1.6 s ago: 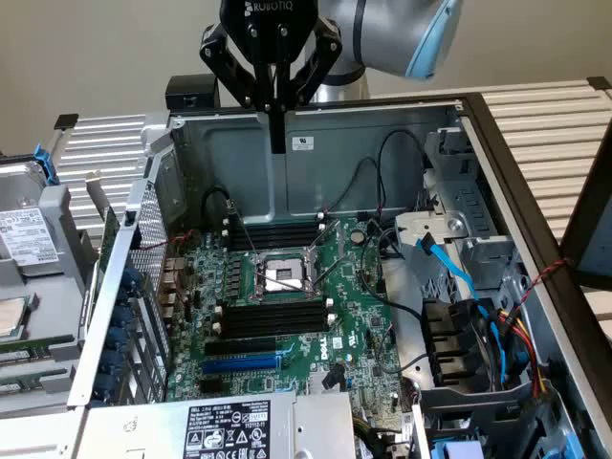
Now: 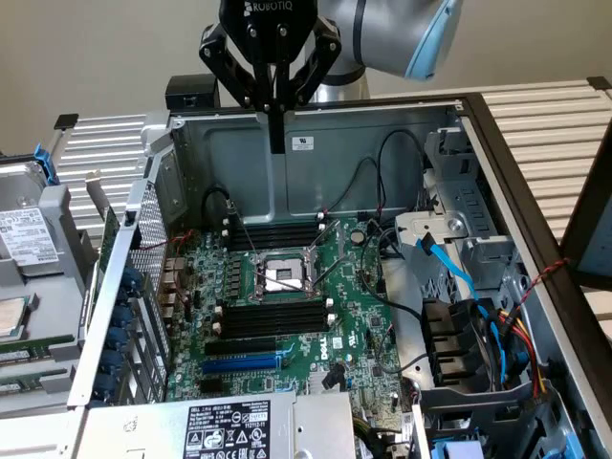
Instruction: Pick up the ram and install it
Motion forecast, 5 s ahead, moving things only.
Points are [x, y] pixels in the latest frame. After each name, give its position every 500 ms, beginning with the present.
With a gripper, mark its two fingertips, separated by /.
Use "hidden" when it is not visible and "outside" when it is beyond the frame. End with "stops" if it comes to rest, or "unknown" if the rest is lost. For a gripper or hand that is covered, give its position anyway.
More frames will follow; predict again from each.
black Robotiq two-finger gripper: [274, 153]/[281, 153] [249, 155]/[257, 155] [224, 157]/[232, 157] [199, 159]/[210, 159] [170, 162]/[194, 161] [143, 164]/[175, 162] [120, 167]/[156, 165] [100, 171]/[136, 169] [81, 174]/[117, 172] [61, 178]/[96, 176] [40, 181]/[75, 179]

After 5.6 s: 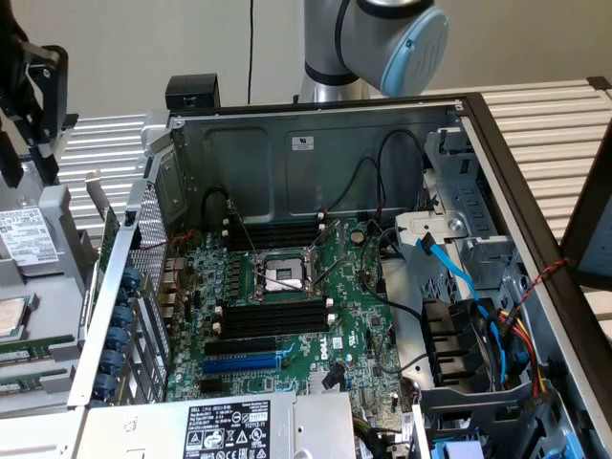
black Robotiq two-finger gripper: [13, 186]/[50, 184] [11, 190]/[49, 186] [11, 193]/[49, 188] [11, 197]/[49, 189] [12, 203]/[50, 193] [13, 209]/[51, 197] [14, 215]/[52, 201] [15, 221]/[52, 204] [15, 227]/[52, 208] [16, 233]/[52, 212] [13, 237]/[48, 215]

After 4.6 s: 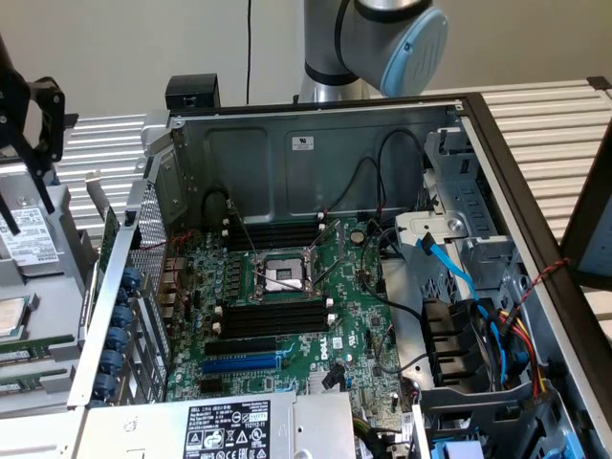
black Robotiq two-finger gripper: [16, 234]/[52, 213] [12, 237]/[46, 215] [7, 240]/[41, 218] [4, 243]/[37, 220] [1, 244]/[33, 220] [0, 244]/[28, 221] [0, 246]/[22, 221] [0, 247]/[18, 222] [0, 249]/[14, 223] [0, 251]/[9, 224] [0, 253]/[6, 225]

